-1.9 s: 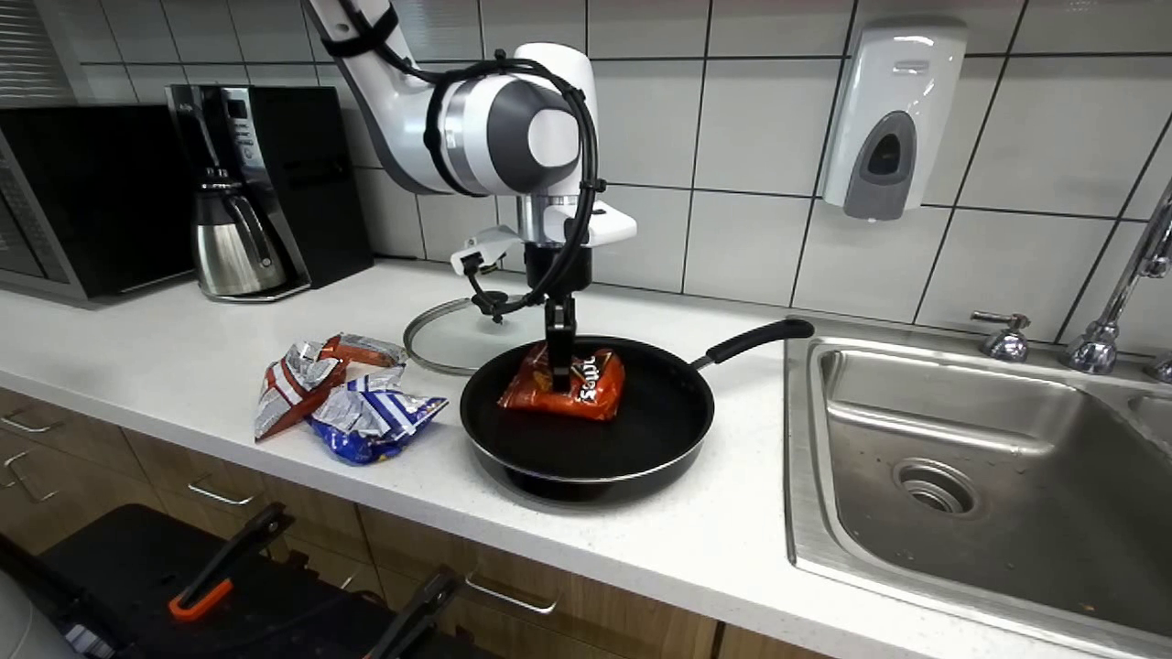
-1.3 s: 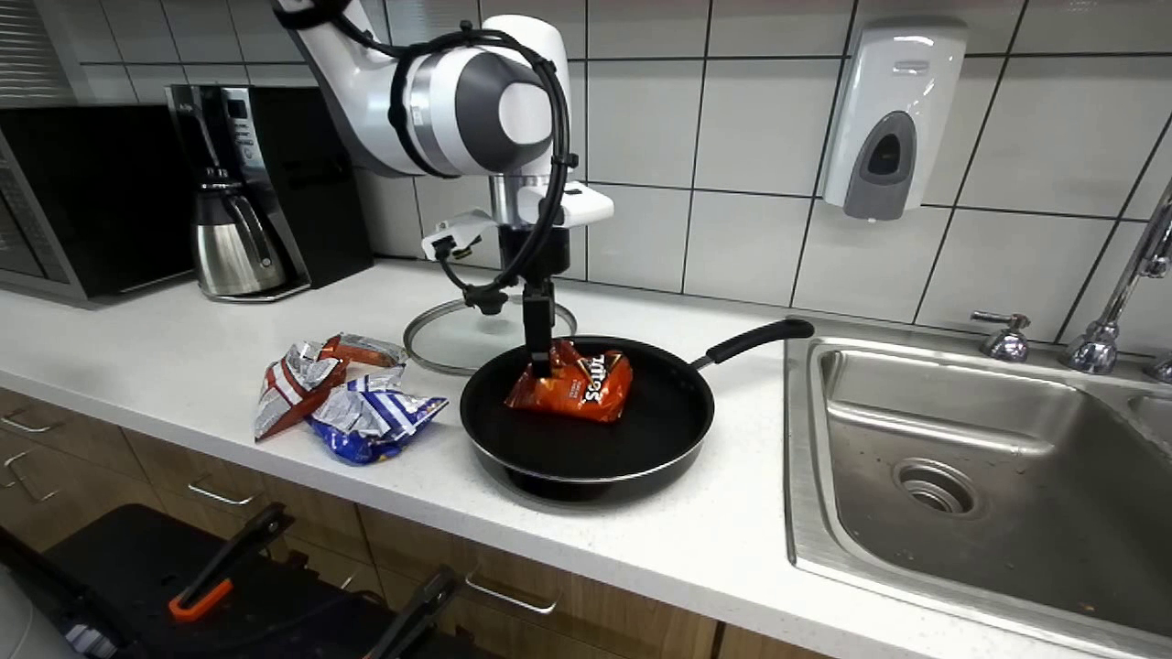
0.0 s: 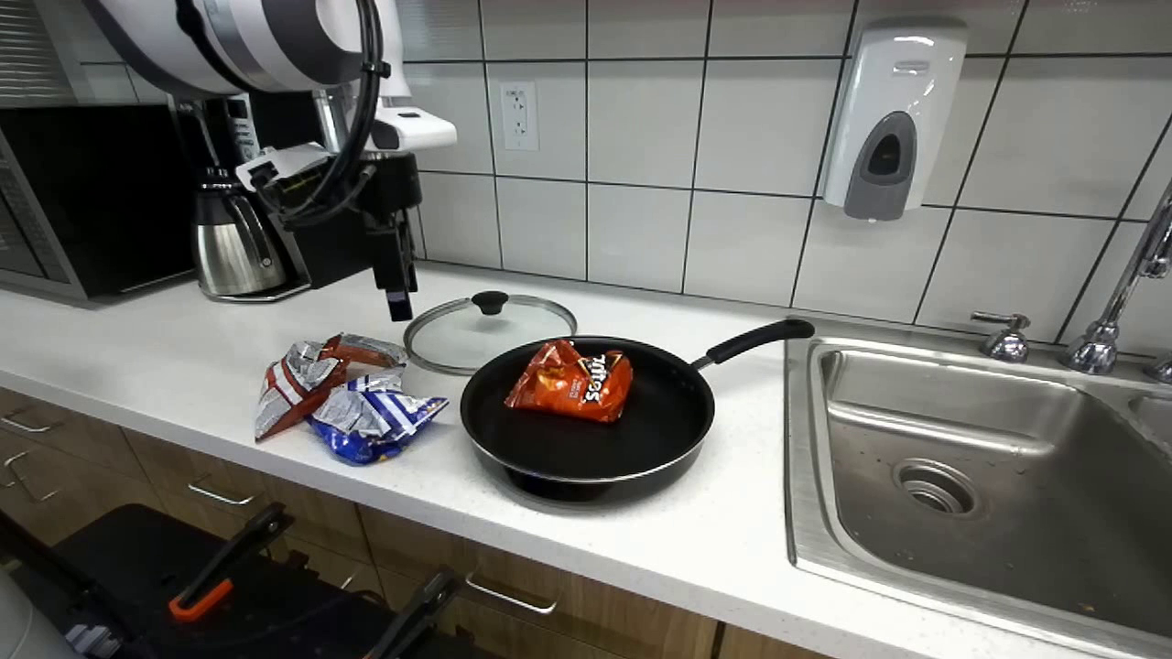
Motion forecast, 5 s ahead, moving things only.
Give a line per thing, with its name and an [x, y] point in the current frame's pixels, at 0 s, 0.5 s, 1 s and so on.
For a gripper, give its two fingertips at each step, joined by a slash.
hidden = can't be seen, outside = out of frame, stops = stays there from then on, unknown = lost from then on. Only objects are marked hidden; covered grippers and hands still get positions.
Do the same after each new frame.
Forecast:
gripper: [403, 318]/[407, 293] [344, 306]/[351, 283] [306, 323]/[319, 301] [272, 338]/[296, 317] [253, 348]/[288, 326] [241, 363]/[288, 342] [238, 377]/[292, 357] [246, 382]/[300, 362] [252, 381]/[306, 361] stops

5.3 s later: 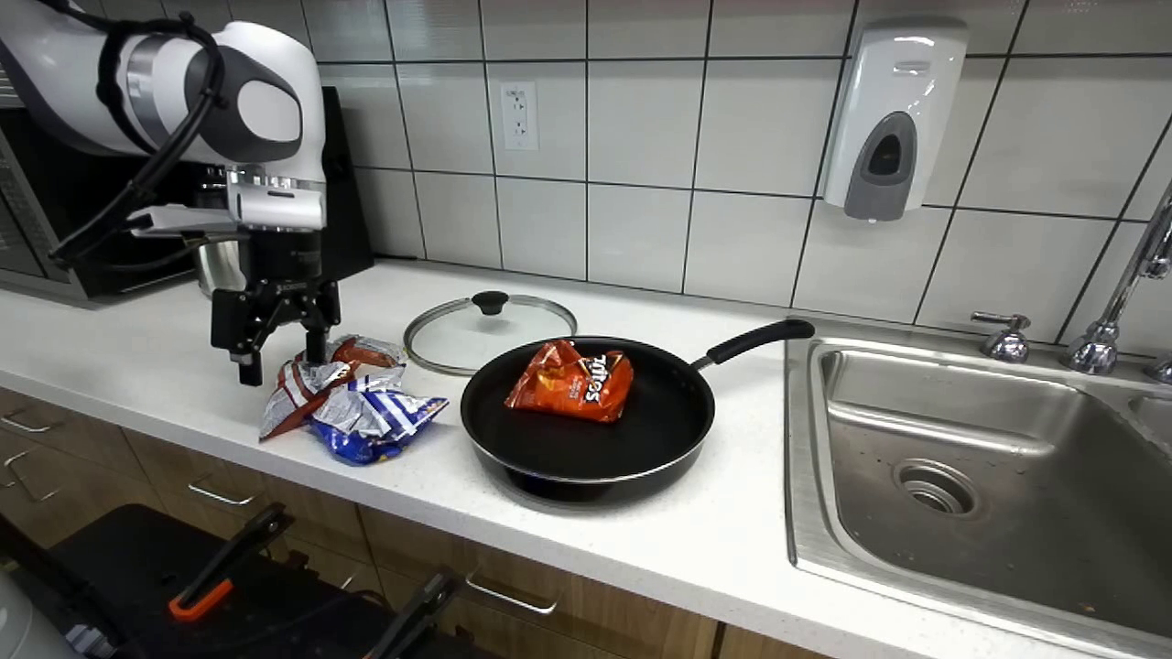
red and silver chip bag: [302, 394] [302, 392] [300, 394] [298, 396] [296, 395] [298, 387] [311, 355] [336, 329] [391, 327] [454, 334] [510, 350]
gripper: [254, 383]/[312, 362] [260, 384]/[319, 364] [262, 385]/[320, 365] [278, 392]/[312, 379] [297, 389]/[299, 388] [300, 380]/[300, 380] [307, 345]/[308, 345] [332, 321]/[333, 321] [388, 316]/[389, 316] [453, 321]/[454, 321] [510, 339]/[511, 339]

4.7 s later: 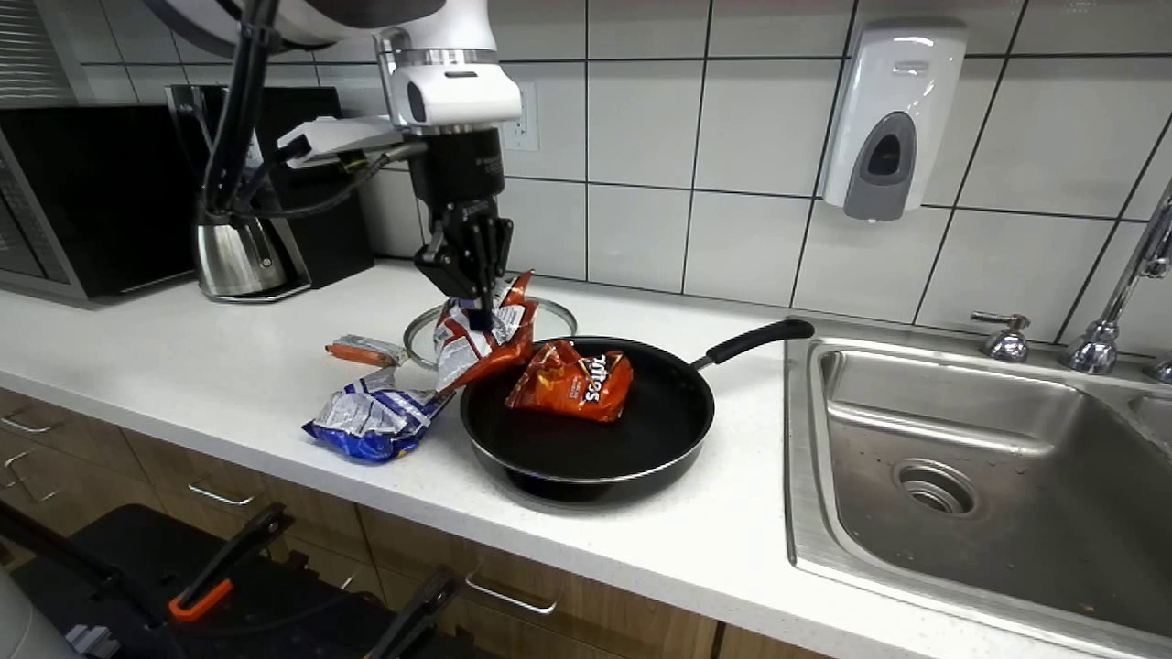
red and silver chip bag: [483, 337] [531, 362] [569, 381] [608, 395] [635, 413] [645, 425] stops
gripper: [481, 327]/[482, 327] [530, 352]/[531, 352] [563, 382]/[564, 381] [607, 384]/[608, 384] [637, 406]/[638, 406] [644, 428]/[645, 428] [648, 442]/[649, 441] [646, 450]/[656, 439] [637, 436]/[665, 404] [601, 415]/[635, 374] [531, 383]/[566, 341]

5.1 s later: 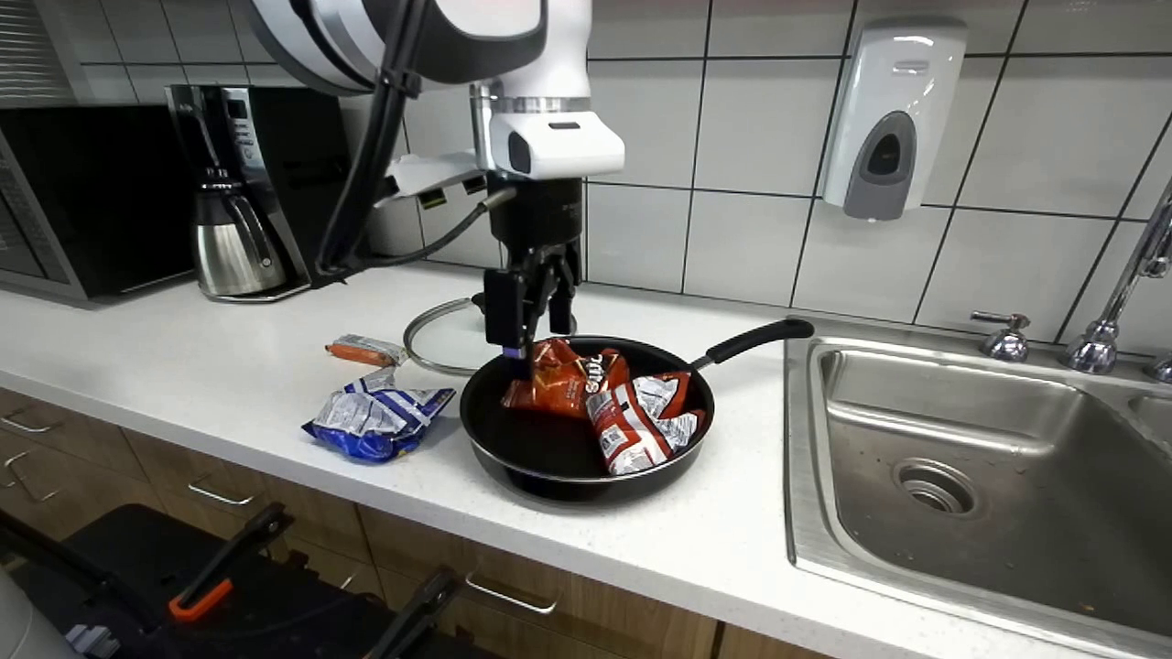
gripper: [524, 377]/[558, 335] [471, 335]/[498, 296] [419, 330]/[448, 295] [372, 340]/[410, 308] [329, 357]/[377, 327] [327, 377]/[377, 348] [333, 390]/[383, 361] [349, 403]/[396, 372] [356, 415]/[400, 382] [369, 418]/[396, 398] [389, 405]/[390, 404]

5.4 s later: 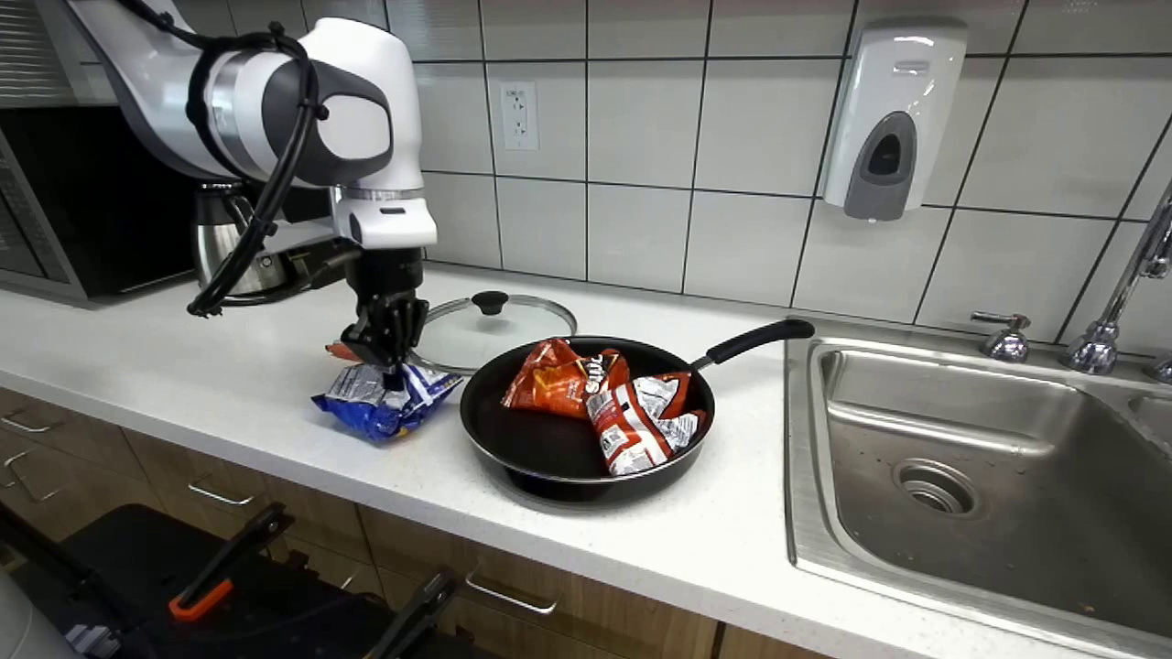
blue and silver chip bag: [385, 397] [398, 366] [444, 351] [485, 350] [513, 375] [523, 401] [527, 416] [533, 424] [540, 433] stops
gripper: [395, 388]/[395, 388] [408, 356]/[408, 356] [449, 328]/[449, 328] [503, 336]/[503, 336] [521, 362]/[521, 362] [527, 391]/[528, 391] [532, 410]/[533, 409] [543, 423]/[543, 422] [551, 442]/[551, 442] [546, 438]/[546, 438] [541, 438]/[543, 434]

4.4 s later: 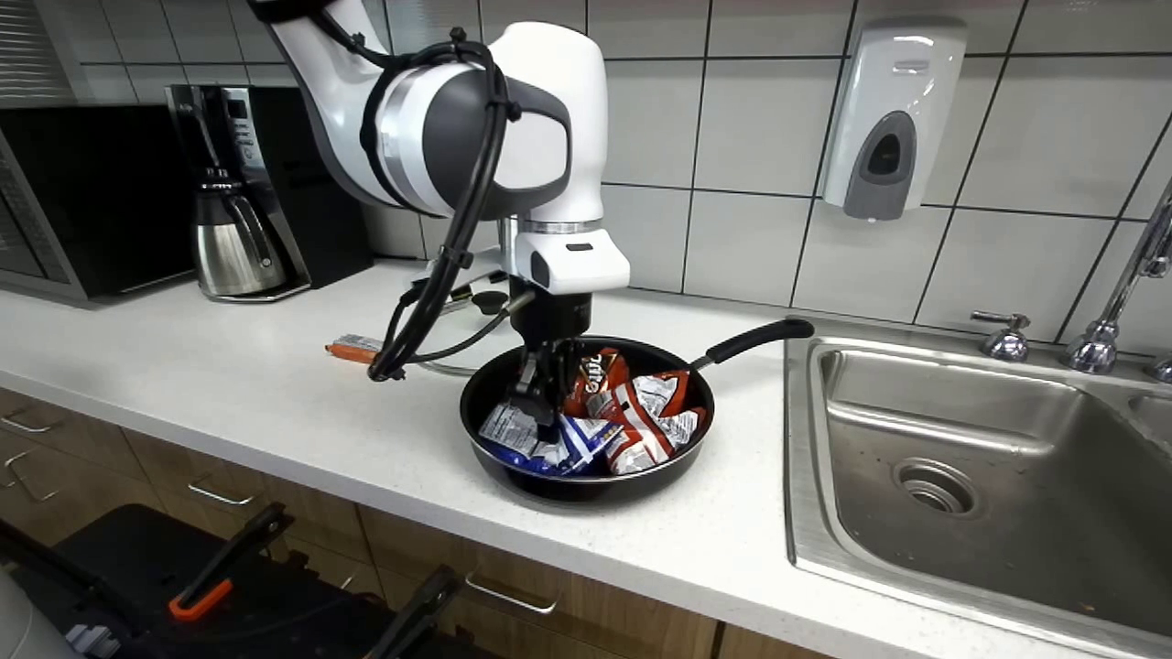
gripper: [548, 440]/[548, 440] [543, 436]/[543, 435] [526, 448]/[544, 424] [522, 425]/[550, 382] [515, 377]/[538, 337] [510, 321]/[525, 288] [493, 284]/[500, 259] [480, 273]/[483, 253] [479, 274]/[481, 256] [480, 277]/[482, 258] [499, 285]/[494, 264]

